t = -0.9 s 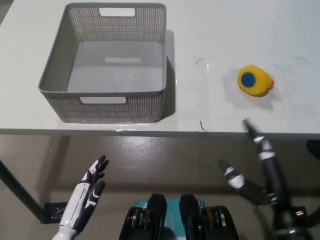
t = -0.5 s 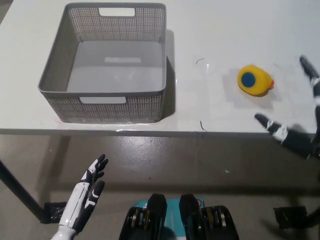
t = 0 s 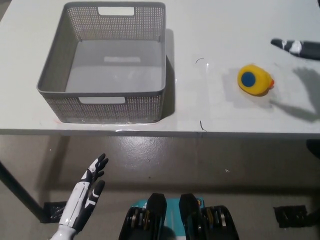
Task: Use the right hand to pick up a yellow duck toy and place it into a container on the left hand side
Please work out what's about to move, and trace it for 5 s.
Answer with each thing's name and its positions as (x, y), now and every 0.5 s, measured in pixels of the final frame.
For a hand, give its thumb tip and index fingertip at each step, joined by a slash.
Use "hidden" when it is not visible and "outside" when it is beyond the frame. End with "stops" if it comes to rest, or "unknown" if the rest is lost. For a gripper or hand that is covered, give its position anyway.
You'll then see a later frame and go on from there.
yellow rubber duck: (255, 80) (255, 80) (255, 80) (255, 80) (255, 80) (249, 84) (246, 79) (246, 67) (251, 13) hidden (127, 0)
left robot hand: (102, 181)/(105, 155) (102, 187)/(104, 160) (102, 191)/(104, 164) (105, 190)/(106, 164) (105, 190)/(107, 163) (107, 186)/(109, 158) (108, 182)/(110, 154) (109, 180)/(110, 151) (108, 179)/(110, 150) (107, 183)/(110, 154) (111, 189)/(113, 160)
right robot hand: (272, 41)/(317, 0) (264, 54)/(290, 17) (258, 74)/(271, 43) (252, 92)/(261, 64) (249, 100)/(259, 67) (248, 103)/(254, 72) (251, 93)/(253, 68) (254, 77)/(256, 58) (255, 18)/(260, 11) (219, 2)/(224, 0) (150, 9)/(153, 0)

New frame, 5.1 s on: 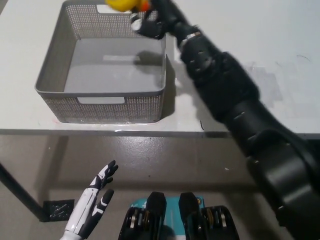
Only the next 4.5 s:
yellow rubber duck: (127, 0) (102, 16) (78, 68) (103, 60) (116, 69) stops
left robot hand: (111, 190)/(114, 161) (119, 194)/(122, 166) (123, 193)/(126, 164) (126, 192)/(129, 164) (127, 191)/(130, 163) (126, 189)/(129, 160) (123, 186)/(126, 157) (118, 183)/(120, 156) (117, 181)/(118, 153) (117, 180)/(118, 153)
right robot hand: (134, 11)/(137, 0) (110, 32)/(112, 2) (114, 54)/(127, 11) (146, 48)/(166, 3) (207, 57)/(237, 4) (237, 132)/(263, 71) (228, 188)/(250, 135) (220, 186)/(242, 142) (220, 182)/(240, 141) (218, 179)/(240, 140)

